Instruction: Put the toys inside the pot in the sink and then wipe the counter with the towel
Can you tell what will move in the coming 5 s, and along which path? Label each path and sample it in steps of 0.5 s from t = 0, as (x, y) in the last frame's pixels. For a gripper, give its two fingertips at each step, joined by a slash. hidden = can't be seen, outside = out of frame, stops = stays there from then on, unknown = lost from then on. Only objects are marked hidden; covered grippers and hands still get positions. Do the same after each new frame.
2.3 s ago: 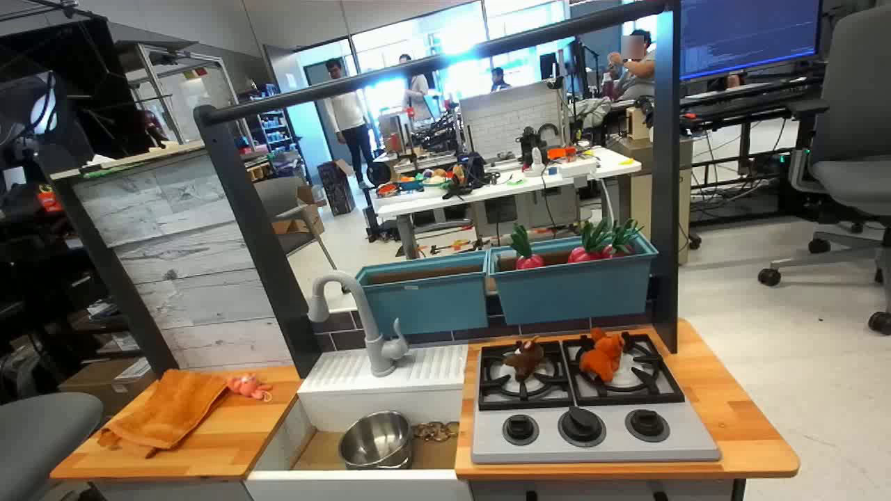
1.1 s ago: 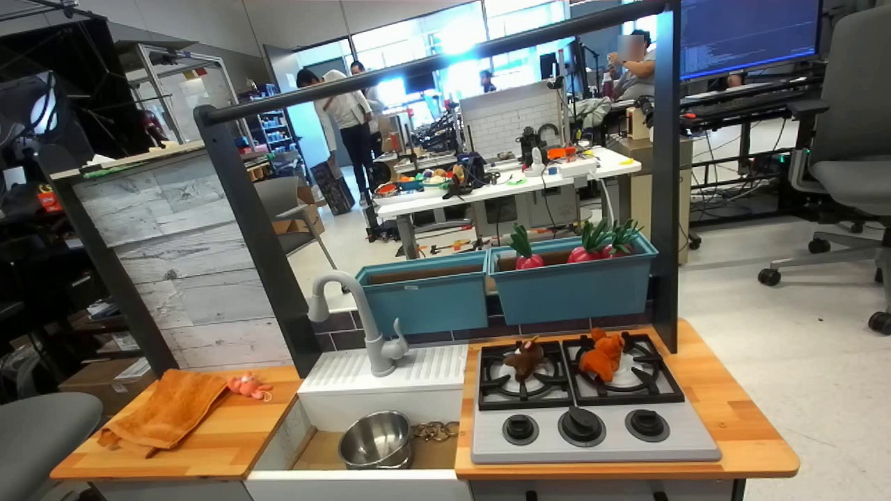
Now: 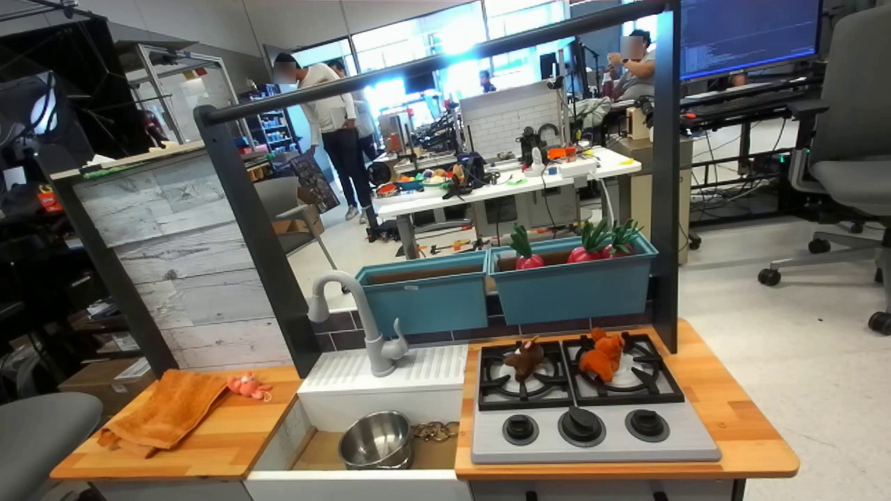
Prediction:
gripper: outside outside outside (34, 267)/outside (41, 276)/outside (164, 324)/(95, 336) (211, 352)/(156, 358) (214, 356)/(160, 361) (246, 369)/(202, 370) (256, 381)/(215, 383) (260, 380)/(219, 382)

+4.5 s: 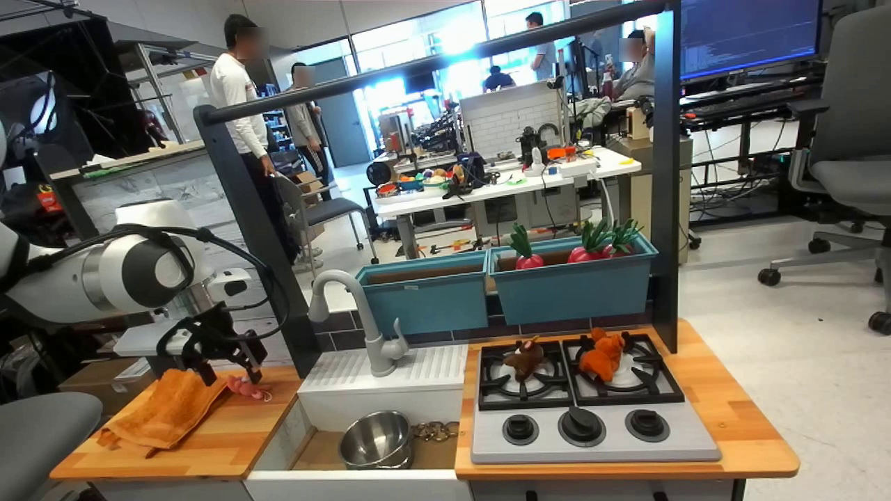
pink plush toy: (249, 387) (249, 387) (250, 386) (252, 386) (257, 395) (293, 396) (357, 418) (363, 430) (369, 442) stops
gripper: (256, 381)/(215, 383) (259, 380)/(218, 382) (264, 393)/(236, 393) (256, 390)/(251, 390) (254, 401)/(251, 401) (293, 403)/(291, 403) (357, 421)/(355, 420) (356, 425)/(348, 421) (360, 428)/(340, 420) (420, 390)/(385, 394) (508, 347)/(452, 376)

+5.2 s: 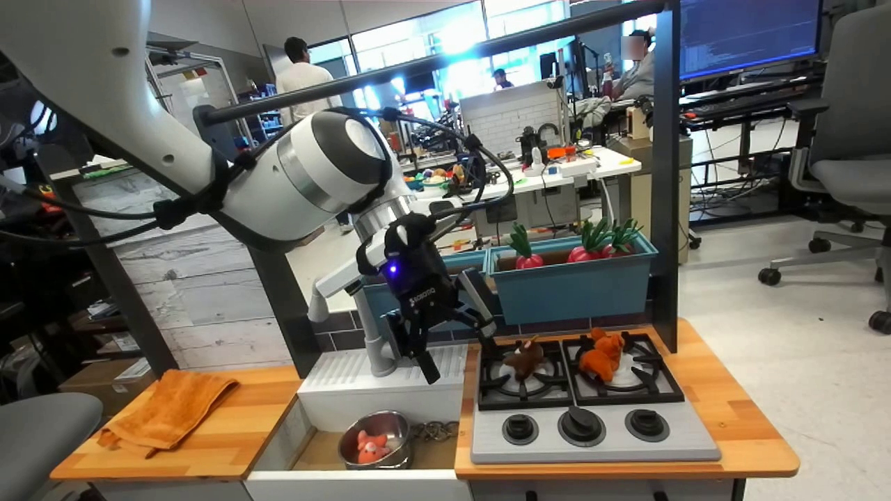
brown plush toy: (525, 360) (525, 360) (525, 360) (525, 360) (525, 360) (525, 360) (519, 357) (513, 353) (493, 350) (442, 368) (408, 392)
gripper: (494, 356)/(439, 378) (460, 350)/(411, 354) (465, 336)/(418, 336) (494, 338)/(451, 335) (523, 346)/(483, 340) (547, 362)/(507, 353) (535, 369)/(516, 363) (516, 363)/(512, 363) (491, 353)/(487, 353) (444, 369)/(440, 370) (393, 410)/(389, 412)

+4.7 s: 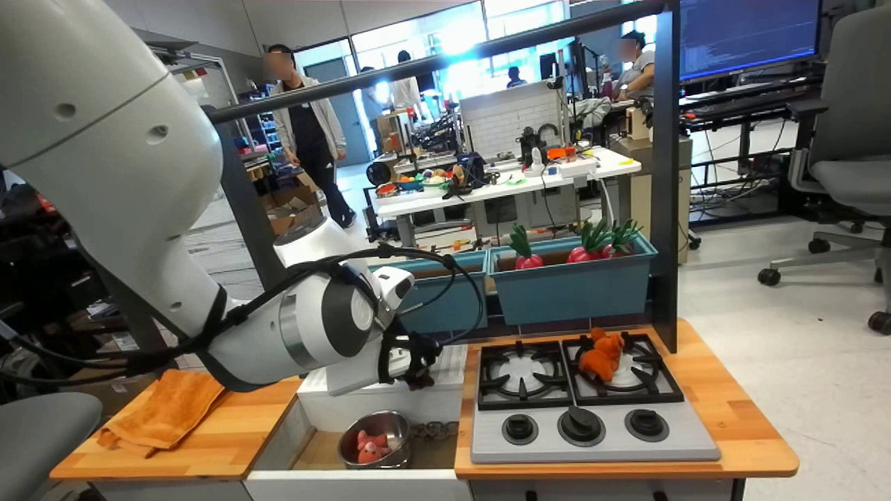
brown plush toy: (418, 376) (399, 406) (380, 436) (376, 431) (375, 432) (384, 439) stops
gripper: (420, 382)/(416, 383) (372, 439)/(368, 441) (383, 440)/(379, 443) (382, 428)/(371, 435) (382, 428)/(371, 434) (380, 416)/(343, 437) (385, 360)/(326, 386) (411, 314)/(346, 338) (437, 297)/(377, 310) (520, 301)/(463, 301) (563, 329)/(507, 323)

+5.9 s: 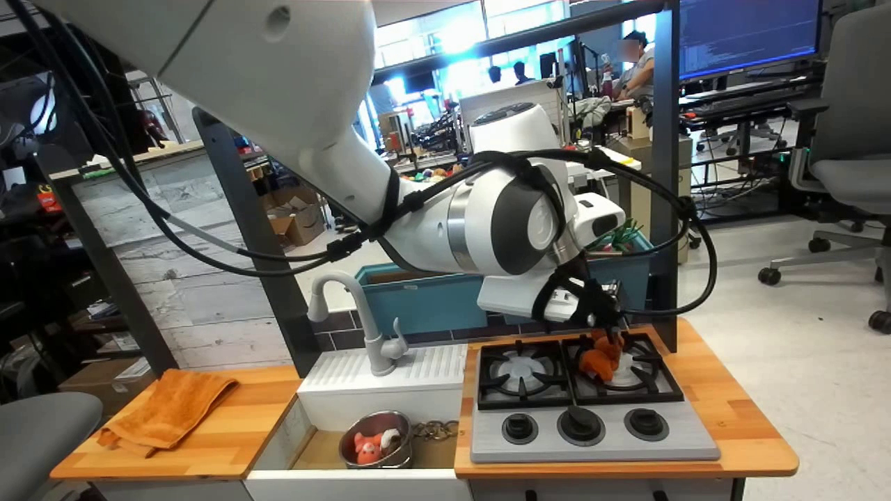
orange plush toy: (601, 356) (600, 358) (590, 354) (574, 347) (530, 333) (460, 348) (398, 402) (380, 422) stops
gripper: (612, 339)/(553, 330) (631, 365)/(573, 352) (617, 359)/(581, 351) (595, 351)/(586, 349) (537, 331)/(531, 330) (464, 333)/(457, 333) (403, 409)/(395, 409) (384, 408)/(377, 409) (378, 416)/(370, 418) (391, 396)/(360, 402) (413, 382)/(363, 391)

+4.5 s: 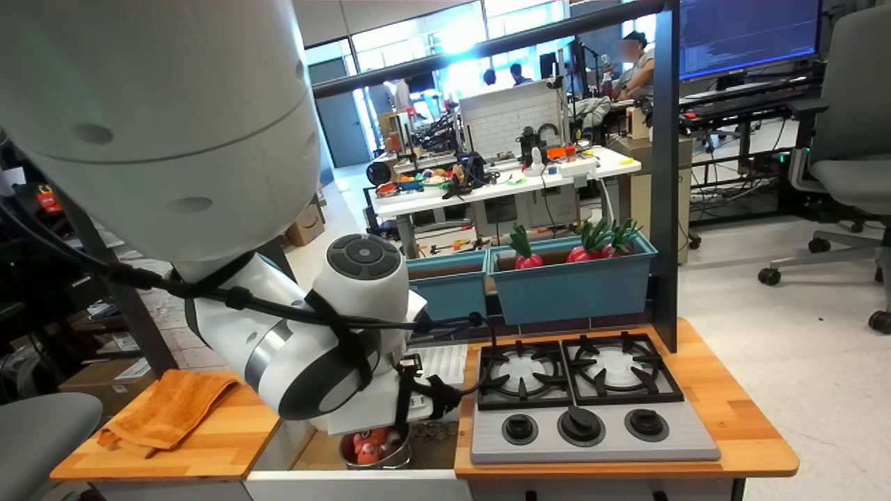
gripper: (392, 394)/(360, 401) (414, 383)/(363, 392) (459, 357)/(401, 367) (435, 280)/(374, 294) (422, 302)/(363, 310) (300, 339)/(253, 332) (235, 386)/(194, 381) (244, 382)/(204, 376) (197, 371)/(157, 367) (176, 409)/(141, 406) (190, 418)/(157, 413)

